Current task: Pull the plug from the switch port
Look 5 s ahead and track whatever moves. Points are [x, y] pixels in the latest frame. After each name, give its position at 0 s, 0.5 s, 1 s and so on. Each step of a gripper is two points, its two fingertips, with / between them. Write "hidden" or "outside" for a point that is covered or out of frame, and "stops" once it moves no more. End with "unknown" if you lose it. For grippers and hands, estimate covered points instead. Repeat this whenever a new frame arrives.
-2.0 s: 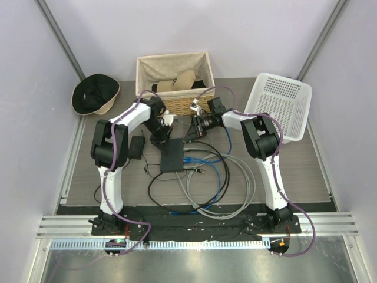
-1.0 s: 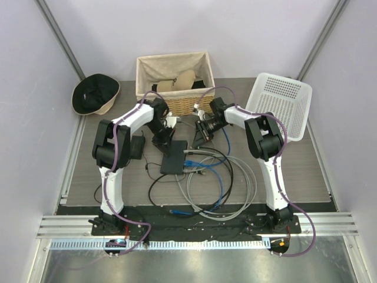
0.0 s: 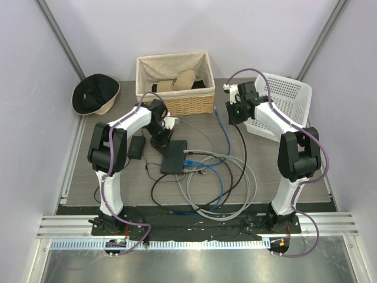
black network switch: [174, 157] [174, 157] [174, 157] [174, 157] [174, 157] [180, 154] [181, 153] [181, 153] [181, 154] [177, 158] [175, 160]
long black ethernet cable: [199, 173] [199, 175] [193, 177] [193, 177] [196, 175] [204, 169] [203, 170] [203, 170] [202, 171] [201, 174] [200, 175]
gray ethernet cable: [217, 184] [217, 184] [217, 184] [217, 184] [220, 182] [229, 175] [230, 175] [230, 175] [229, 176] [226, 177] [225, 178]
short black ethernet cable: [209, 186] [209, 186] [209, 186] [209, 186] [210, 185] [217, 182] [217, 182] [217, 182] [217, 182] [215, 186] [214, 187]
blue ethernet cable: [204, 187] [204, 187] [204, 187] [204, 187] [204, 187] [211, 185] [212, 185] [212, 185] [212, 186] stops
blue ethernet cable: [216, 143] [216, 143] [216, 143] [216, 143] [217, 143] [226, 143] [227, 143] [227, 143] [226, 144] [224, 145] [221, 146]
white plastic basket: [279, 107] [283, 106] [283, 106] [283, 106] [283, 106] [286, 106] stops
robot's left gripper: [167, 156]/[167, 156] [166, 155]/[166, 155] [166, 155]/[166, 155] [166, 155]/[166, 155] [166, 155]/[166, 155] [176, 148]/[176, 148] [178, 150]/[178, 150] [179, 151]/[179, 151] [182, 152]/[182, 152] [178, 156]/[178, 156] [170, 162]/[170, 162]
robot's right gripper: [231, 122]/[234, 121] [227, 118]/[238, 114] [200, 144]/[206, 135] [203, 153]/[206, 146] [221, 137]/[221, 137] [232, 127]/[234, 126] [210, 129]/[217, 124] [200, 142]/[205, 141] [196, 148]/[200, 149] stops

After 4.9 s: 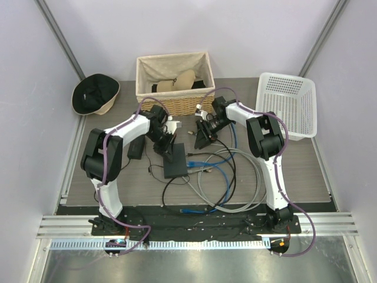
robot's left gripper: [172, 161]/[172, 161] [167, 162]/[167, 162] [166, 166]/[166, 166] [164, 170]/[164, 170] [164, 172]/[164, 172] [164, 172]/[164, 172] [164, 172]/[164, 172] [164, 172]/[164, 172] [164, 172]/[164, 172] [164, 174]/[164, 174] [166, 175]/[166, 175]
robot's right gripper: [195, 148]/[199, 148] [193, 148]/[197, 149] [188, 150]/[192, 151] [187, 152]/[190, 152] [185, 152]/[188, 152] [185, 153]/[187, 153] [185, 154]/[186, 154] [186, 155]/[186, 155] [186, 155]/[186, 155] [186, 157]/[187, 156] [193, 156]/[194, 155]

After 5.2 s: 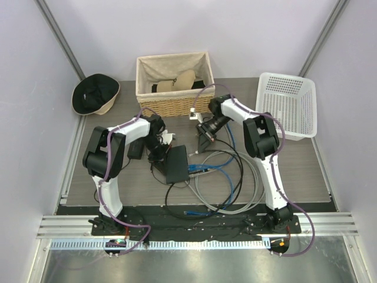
black network switch: [177, 165] [177, 165] [179, 156] stops
long black ethernet cable: [203, 179] [206, 177] stops
robot's left gripper: [166, 175]/[166, 175] [166, 173]/[166, 173] [167, 159]/[167, 159] [166, 160]/[166, 160] [165, 163]/[165, 163] [162, 155]/[162, 155] [168, 168]/[168, 168] [167, 169]/[167, 169] [167, 168]/[167, 168] [169, 166]/[169, 166] [178, 157]/[178, 157]
robot's right gripper: [199, 152]/[199, 152] [211, 148]/[211, 148] [225, 132]/[238, 127] [195, 142]/[203, 138] [193, 155]/[199, 156] [191, 157]/[196, 158] [189, 156]/[195, 158] [190, 158]/[193, 160] [190, 159]/[192, 160] stops

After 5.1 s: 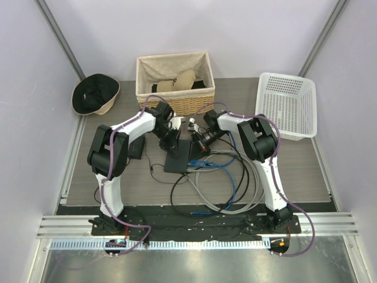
blue ethernet cable: [217, 187] [219, 187] [226, 182] [240, 170] [249, 153] [254, 134] [254, 134] [254, 134] [254, 134] [252, 132] [245, 124]
robot's left gripper: [178, 157]/[178, 157] [179, 158]/[179, 158] [179, 158]/[179, 158] [178, 157]/[178, 157] [178, 157]/[178, 157] [178, 157]/[178, 157] [178, 157]/[178, 157] [169, 167]/[169, 167] [167, 166]/[167, 166] stops
robot's right gripper: [190, 162]/[191, 162] [196, 161]/[196, 161] [202, 155]/[202, 156] [227, 131]/[228, 131] [232, 100]/[233, 100] [220, 101]/[231, 94] [212, 136]/[222, 131] [209, 146]/[217, 144] [250, 163]/[253, 160] [247, 128]/[248, 128] [226, 145]/[234, 138]

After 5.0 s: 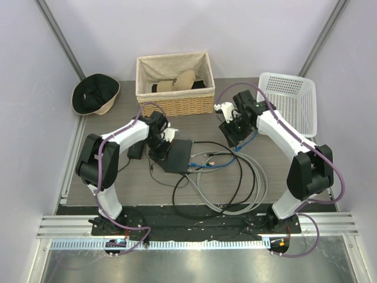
black network switch: [178, 157] [178, 157] [164, 153] [164, 153] [164, 153] [166, 149] stops
robot's left gripper: [165, 167]/[165, 167] [164, 167]/[164, 167] [162, 165]/[162, 165] [155, 164]/[155, 164] [155, 169]/[155, 169] [155, 173]/[155, 173] [160, 145]/[160, 145] [162, 150]/[162, 150] stops
robot's right gripper: [230, 146]/[237, 139] [201, 152]/[203, 151] [177, 145]/[180, 144] [180, 147]/[186, 146] [176, 159]/[181, 159] [176, 159]/[181, 160] [177, 158]/[181, 159] [177, 155]/[181, 156] [177, 155]/[180, 156] stops

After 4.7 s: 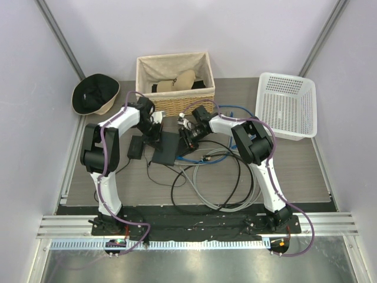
blue ethernet cable: [216, 146] [216, 146] [216, 146] [216, 146] [216, 146] [223, 145] [234, 143] [239, 140] stops
robot's left gripper: [162, 150]/[162, 150] [162, 151]/[162, 151] [162, 151]/[162, 151] [162, 151]/[162, 151] [162, 151]/[162, 151] [163, 151]/[163, 151] [163, 151]/[163, 151] [163, 151]/[163, 151] [163, 152]/[163, 152] [161, 151]/[161, 151] [152, 163]/[152, 163]
robot's right gripper: [176, 156]/[179, 157] [176, 158]/[178, 159] [176, 159]/[178, 159] [178, 159]/[179, 159] [178, 157]/[178, 158] [189, 157]/[189, 158] [196, 139]/[196, 138] [215, 128]/[216, 128] [206, 132]/[213, 130] [206, 145]/[213, 142] [196, 144]/[203, 141]

